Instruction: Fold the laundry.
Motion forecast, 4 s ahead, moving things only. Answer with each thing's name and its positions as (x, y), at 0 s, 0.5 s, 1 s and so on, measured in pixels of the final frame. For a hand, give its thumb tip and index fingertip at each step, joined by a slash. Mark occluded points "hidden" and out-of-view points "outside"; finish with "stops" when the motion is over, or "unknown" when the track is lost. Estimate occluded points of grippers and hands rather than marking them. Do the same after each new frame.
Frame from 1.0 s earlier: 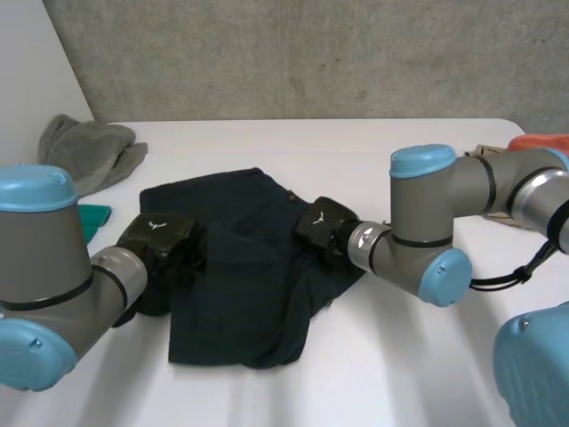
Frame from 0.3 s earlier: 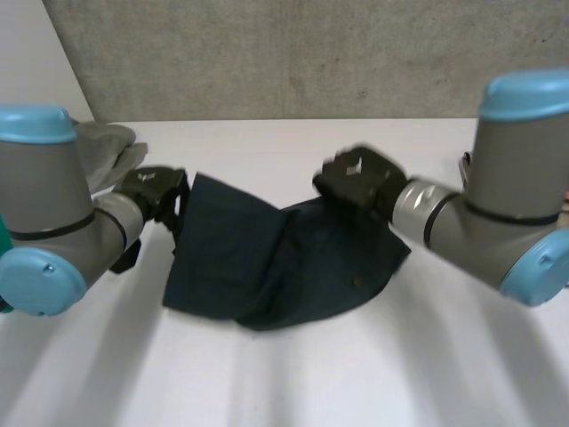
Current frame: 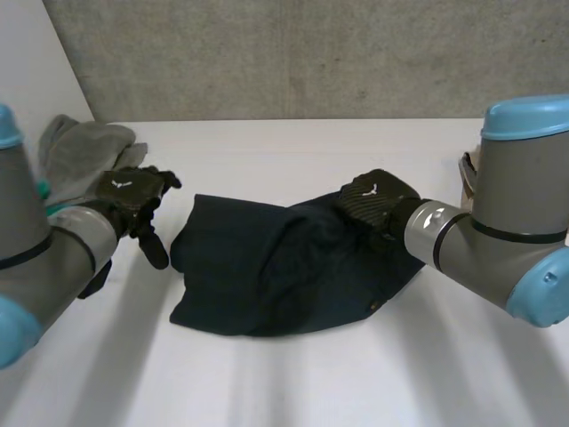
dark navy shorts: (287, 262) (291, 262) (284, 209) (292, 227) (265, 18) (262, 236) (270, 237) (279, 240) (299, 267)
left robot hand: (162, 264)/(178, 185) (206, 316)/(223, 286) (180, 194)/(196, 171) (179, 165)/(192, 149) outside (199, 278)/(215, 246) (200, 326)/(217, 297) (189, 292)/(204, 271) (155, 268)/(166, 257)
right robot hand: (363, 239)/(343, 220) (373, 246)/(355, 225) (411, 162)/(394, 143) (393, 158)/(378, 144) outside (378, 251)/(364, 231) (384, 252)/(370, 232) (396, 242)/(380, 222) (409, 247)/(390, 230)

